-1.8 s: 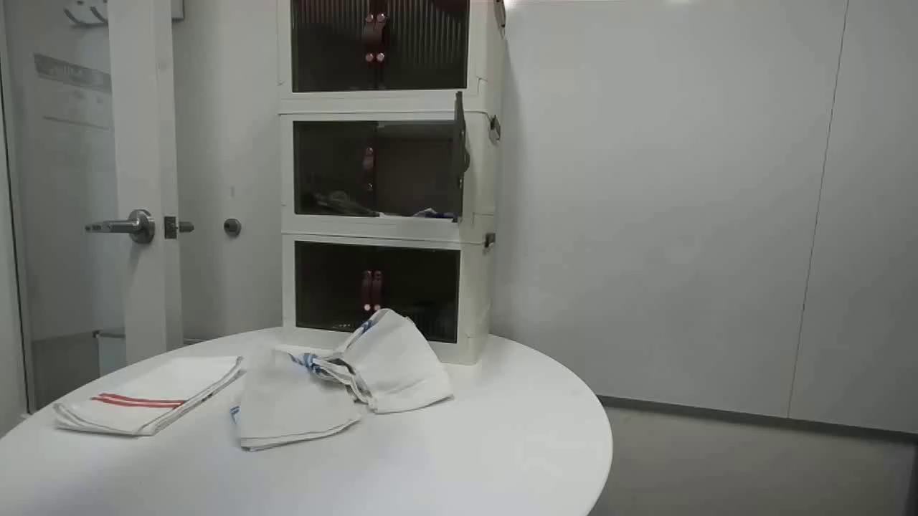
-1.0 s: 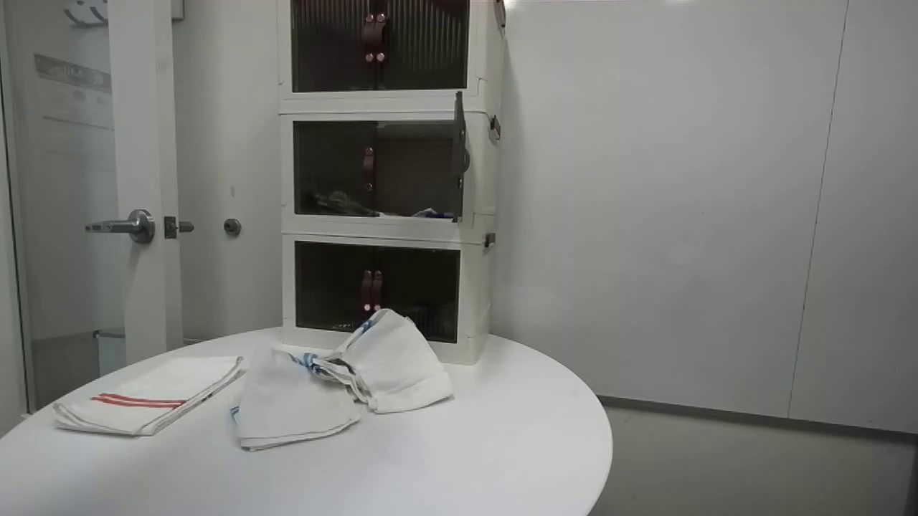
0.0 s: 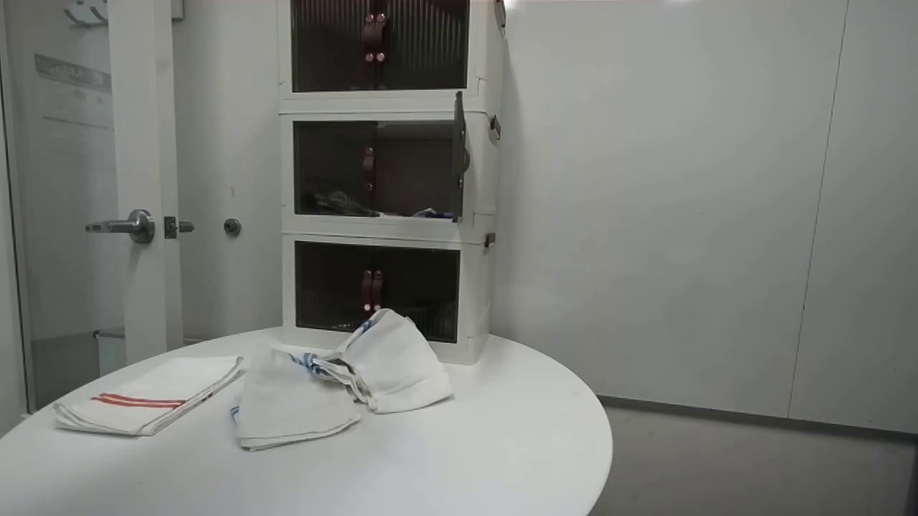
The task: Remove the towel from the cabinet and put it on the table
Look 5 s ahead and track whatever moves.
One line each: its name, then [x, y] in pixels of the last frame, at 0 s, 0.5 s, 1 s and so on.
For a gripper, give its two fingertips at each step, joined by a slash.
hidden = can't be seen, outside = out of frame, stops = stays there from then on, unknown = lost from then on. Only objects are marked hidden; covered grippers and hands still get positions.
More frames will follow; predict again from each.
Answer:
gripper: outside [299, 17]/[236, 36] [348, 68]/[291, 80] [364, 89]/[312, 95] [380, 115]/[331, 120] [381, 113]/[331, 119] [384, 142]/[339, 145] [397, 169]/[354, 173] [423, 180]/[382, 185] [429, 190]/[390, 195] [432, 194]/[394, 200]

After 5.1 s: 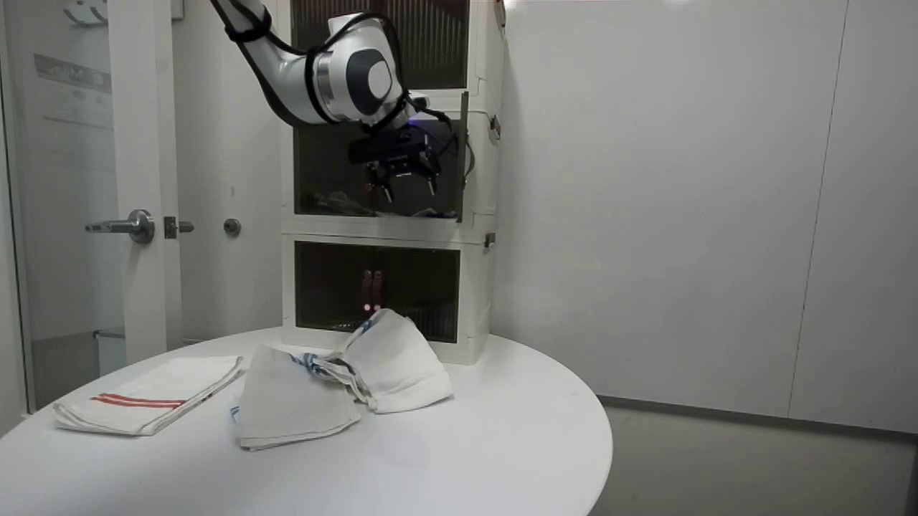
gripper: [432, 194]/[394, 201] [437, 190]/[400, 202] [443, 198]/[407, 213] [444, 197]/[409, 213] [445, 198]/[412, 213] [438, 205]/[424, 212] [442, 202]/[419, 213] [441, 206]/[421, 215] [432, 211]/[431, 212] [430, 212]/[427, 213] [419, 193]/[416, 193]

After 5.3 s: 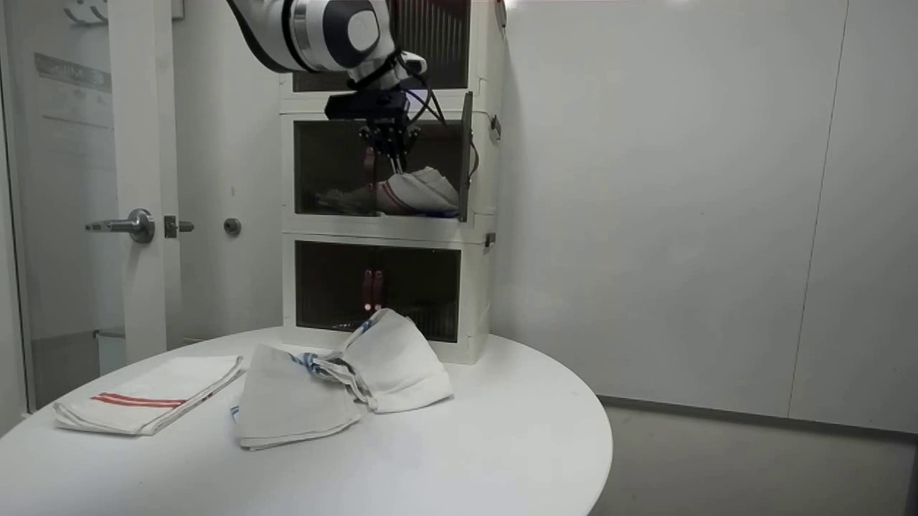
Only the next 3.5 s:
white towel with red stripes: [407, 193] [417, 157] [422, 144] [385, 231] [346, 273] [332, 316] [344, 348] [360, 373]
gripper: [403, 172]/[399, 172] [409, 99]/[407, 99] [426, 27]/[423, 27] [390, 17]/[387, 16] [323, 83]/[320, 82] [311, 156]/[308, 155] [327, 189]/[307, 184] [347, 165]/[301, 156]

